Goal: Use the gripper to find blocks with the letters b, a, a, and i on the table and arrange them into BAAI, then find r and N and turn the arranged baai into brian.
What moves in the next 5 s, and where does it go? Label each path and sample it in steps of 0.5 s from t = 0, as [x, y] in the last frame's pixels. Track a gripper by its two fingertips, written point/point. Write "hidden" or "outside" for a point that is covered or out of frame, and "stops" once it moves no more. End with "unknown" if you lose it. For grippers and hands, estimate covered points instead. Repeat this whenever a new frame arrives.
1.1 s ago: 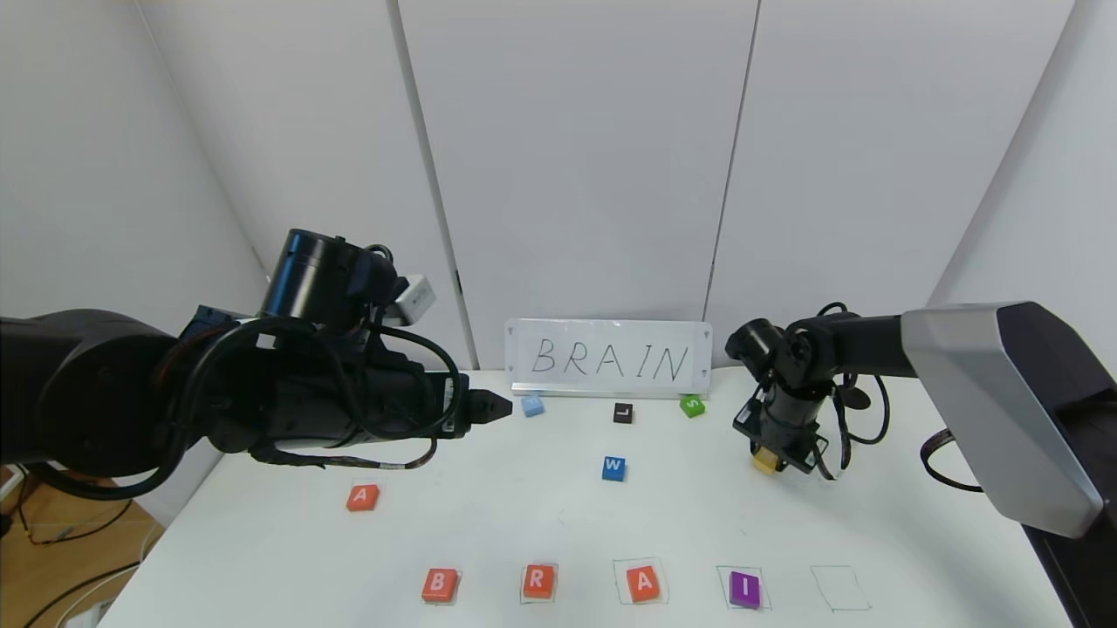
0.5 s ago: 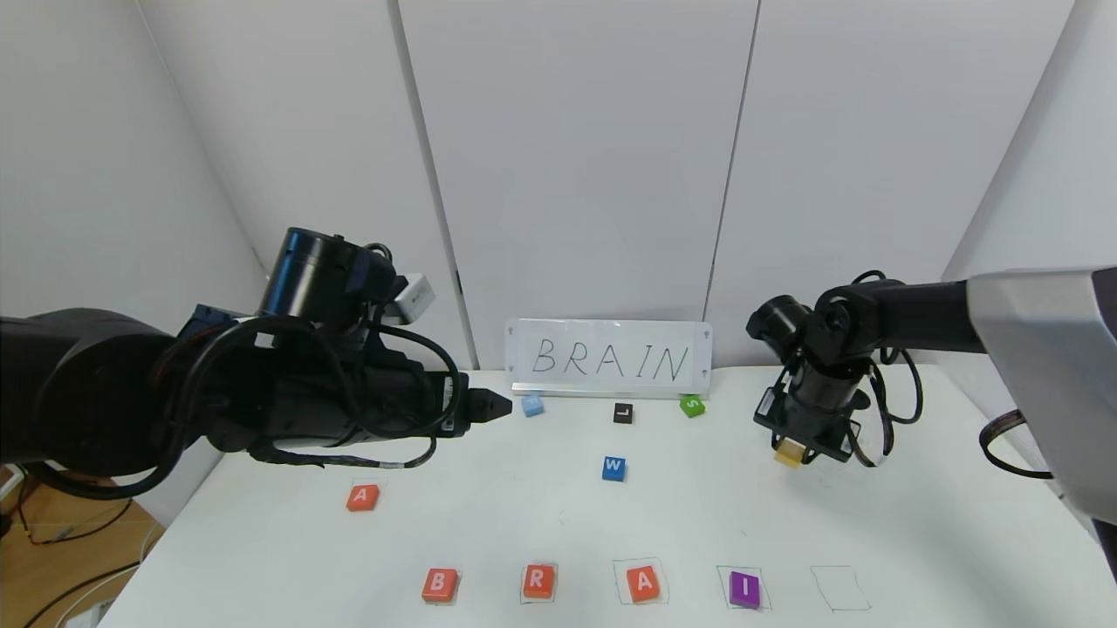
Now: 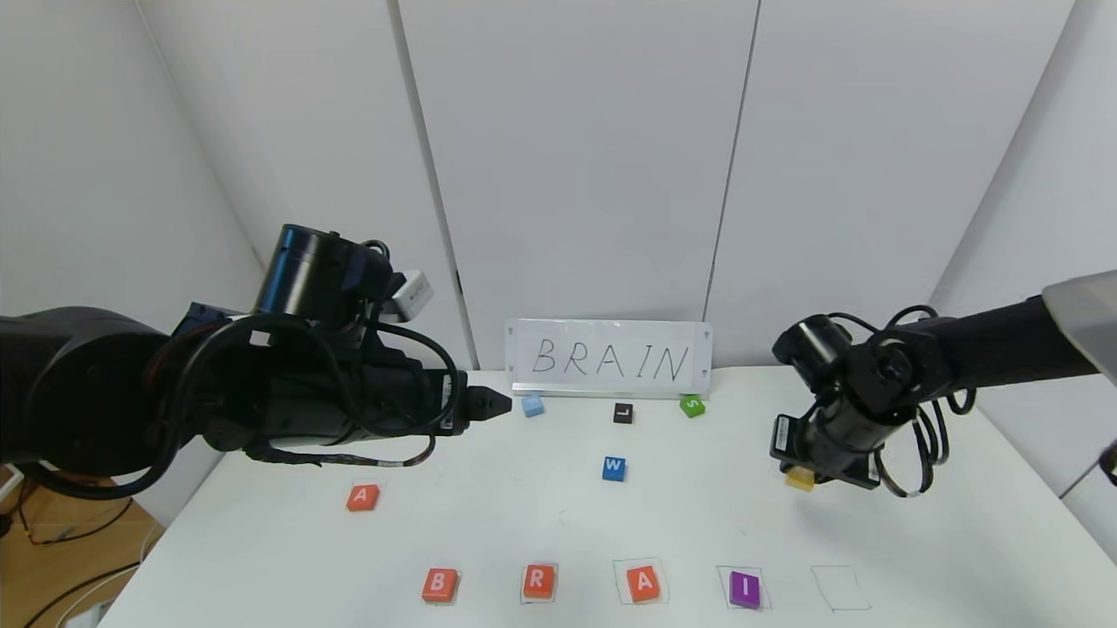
yellow N block: [801, 478] [840, 532] [852, 565] [850, 577] [848, 590] [847, 591] [844, 589] [843, 588] [843, 588] hidden hidden
robot's right gripper: [792, 475]/[816, 484] [830, 535]/[856, 538] [849, 573]/[874, 573] [847, 593]/[872, 592] [847, 610]/[872, 609] [846, 610]/[870, 609] [843, 608]/[867, 606] [841, 604]/[865, 602] [840, 603]/[864, 601] [830, 602]/[875, 598] [819, 602]/[885, 596]

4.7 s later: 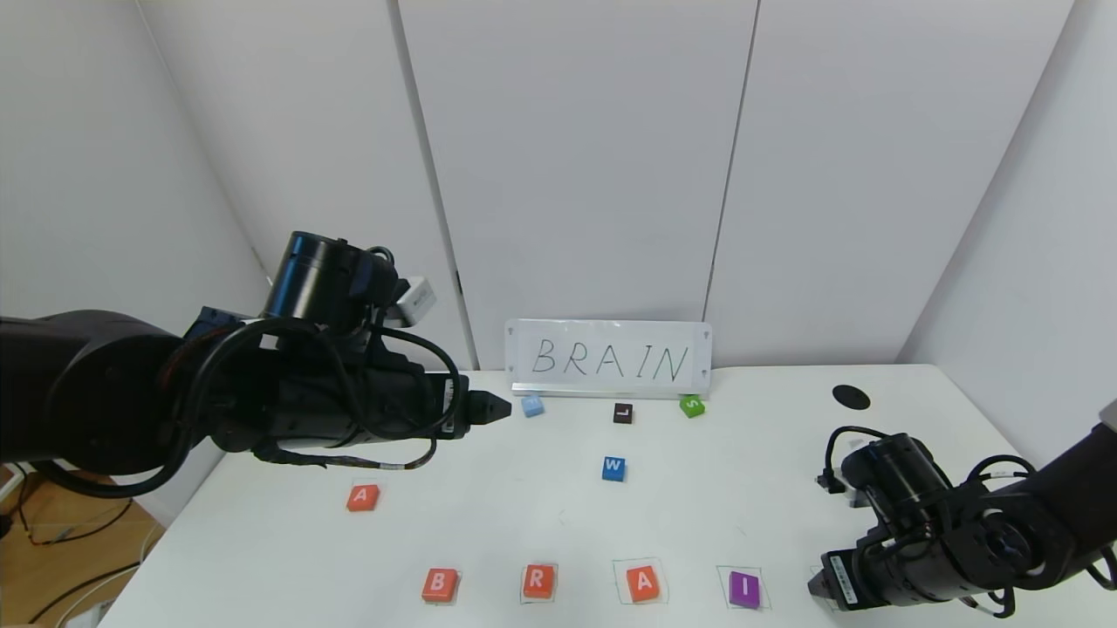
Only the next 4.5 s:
robot's left gripper: [422, 410]/[506, 411] [422, 409]/[505, 410] [419, 407]/[503, 407] [398, 389]/[486, 391] [299, 408]/[404, 417] [36, 489]/[172, 509] outside stops
robot's right gripper: [824, 602]/[881, 597] [815, 600]/[887, 594] [811, 581]/[888, 575] [831, 556]/[916, 551] [897, 546]/[998, 538] [1094, 597]/outside outside stops

